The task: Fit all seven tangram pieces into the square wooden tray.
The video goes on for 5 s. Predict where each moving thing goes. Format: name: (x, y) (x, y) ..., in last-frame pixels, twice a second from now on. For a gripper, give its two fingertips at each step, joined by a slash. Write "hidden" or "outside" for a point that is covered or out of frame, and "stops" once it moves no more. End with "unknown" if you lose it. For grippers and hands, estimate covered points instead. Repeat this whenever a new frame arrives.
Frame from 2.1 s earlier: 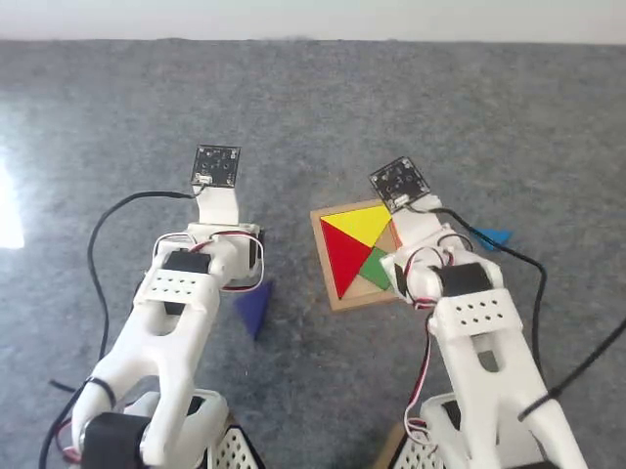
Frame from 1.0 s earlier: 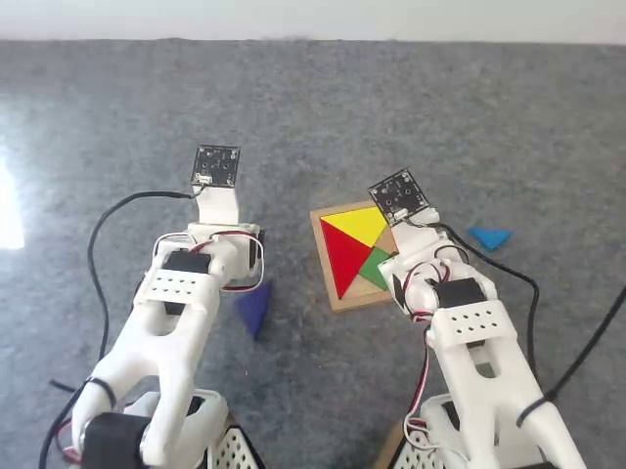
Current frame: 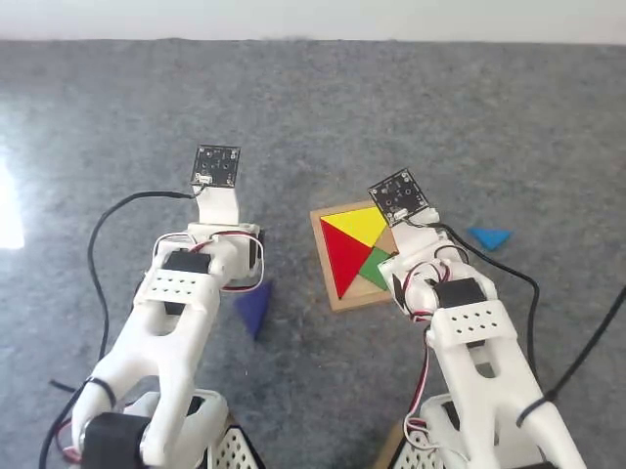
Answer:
light blue triangle piece: (490, 237) (490, 237) (490, 237) (490, 237) (490, 237) (490, 237) (490, 237) (491, 234) (493, 231) hidden (499, 227)
left gripper: (245, 257)/(227, 255) (231, 253)/(213, 252) (217, 249)/(199, 249) (215, 248)/(197, 248) (231, 253)/(214, 251) stops
right gripper: (401, 277)/(417, 270) (397, 279)/(412, 272) (392, 282)/(408, 274) (415, 265)/(430, 256) (479, 218)/(492, 205) (515, 225)/(522, 204) (500, 243)/(504, 218) (495, 245)/(499, 220) (494, 241)/(500, 218) (488, 232)/(512, 224) (489, 219)/(519, 231)

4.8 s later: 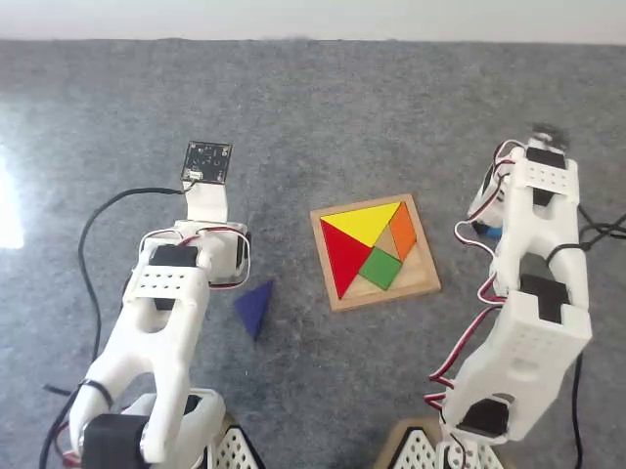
light blue triangle piece: (500, 228) (499, 227) (500, 227) (499, 226) (480, 213) (432, 227) (373, 264) (354, 282) (360, 286) stops
left gripper: (235, 254)/(217, 252) (235, 254)/(217, 252) (235, 254)/(217, 252) (235, 254)/(217, 252) (235, 254)/(217, 252) (221, 251)/(203, 250) (198, 246)/(180, 247) (189, 244)/(171, 246) (189, 244)/(171, 246) (197, 246)/(180, 246) (204, 247)/(186, 246)
right gripper: (482, 229)/(516, 234) (500, 205)/(523, 228) (491, 214)/(516, 232) (487, 218)/(512, 233) (470, 210)/(493, 210) (427, 230)/(442, 216) (374, 273)/(378, 253) (358, 291)/(355, 269) (362, 294)/(357, 269) (385, 267)/(398, 248) (435, 297)/(454, 288)

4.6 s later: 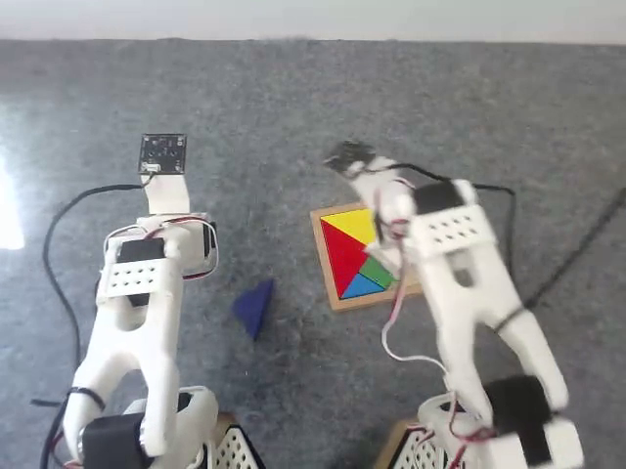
purple triangle piece: (254, 308) (254, 308) (254, 308) (254, 308) (254, 310) (253, 322) (246, 330) (244, 333) (243, 333) (239, 333) (238, 342)
left gripper: (200, 246)/(182, 246) (205, 247)/(187, 246) (210, 248)/(192, 246) (259, 283)/(235, 275) (260, 309)/(236, 297) (267, 322)/(242, 309) (270, 315)/(247, 303) (263, 320)/(239, 307) (250, 353)/(229, 336) (255, 347)/(231, 330) (254, 343)/(233, 326)
right gripper: (390, 260)/(408, 242) (447, 307)/(466, 300) (503, 353)/(524, 357) (518, 366)/(540, 373) stops

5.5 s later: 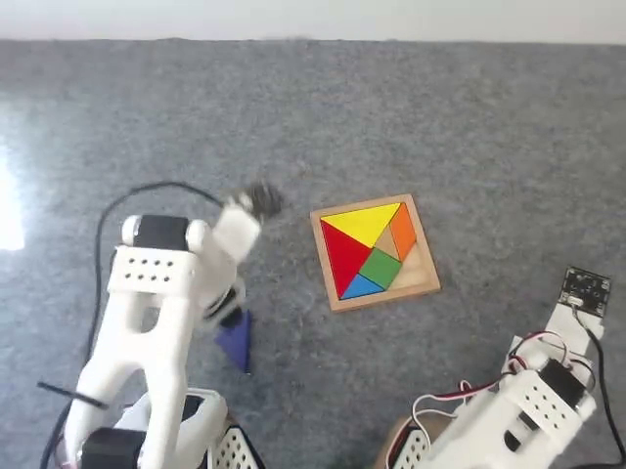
purple triangle piece: (238, 342) (238, 342) hidden (276, 299) (275, 300) (272, 303) (270, 307) (269, 291) (269, 270) (269, 249) hidden
left gripper: (229, 327)/(208, 314) (230, 378)/(220, 359) (245, 377)/(233, 361) (256, 298)/(241, 284) (258, 284)/(235, 273) (269, 299)/(246, 286) (280, 314)/(257, 299) (282, 299)/(259, 285) (282, 278)/(260, 264) (283, 256)/(260, 242) (371, 262)/(352, 244)

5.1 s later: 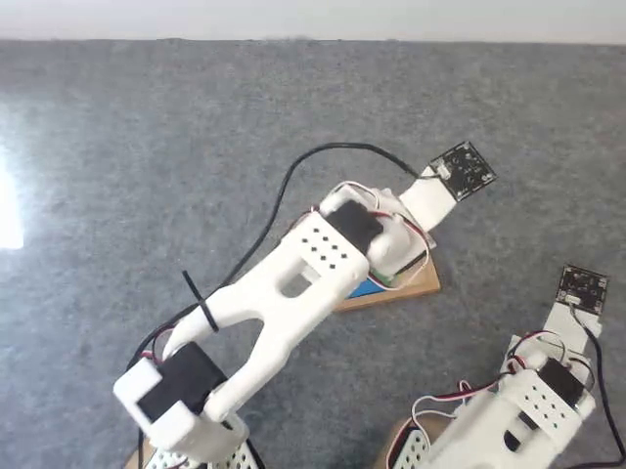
left gripper: (386, 263)/(368, 244) (394, 276)/(378, 256) (404, 273)/(388, 253) (411, 280)/(397, 259) (413, 278)/(395, 255) (404, 259)/(387, 239) (386, 235)/(368, 218) (372, 241)/(353, 227) (297, 237)/(281, 231) (223, 233)/(208, 235) (217, 262)/(202, 263)
right gripper: (515, 367)/(537, 373) (515, 367)/(537, 373) (515, 367)/(537, 373) (515, 367)/(537, 373) (515, 367)/(537, 373) (515, 367)/(537, 373) (515, 367)/(537, 373) (509, 362)/(530, 367) (480, 338)/(498, 339) (450, 314)/(465, 310) (450, 314)/(465, 310)

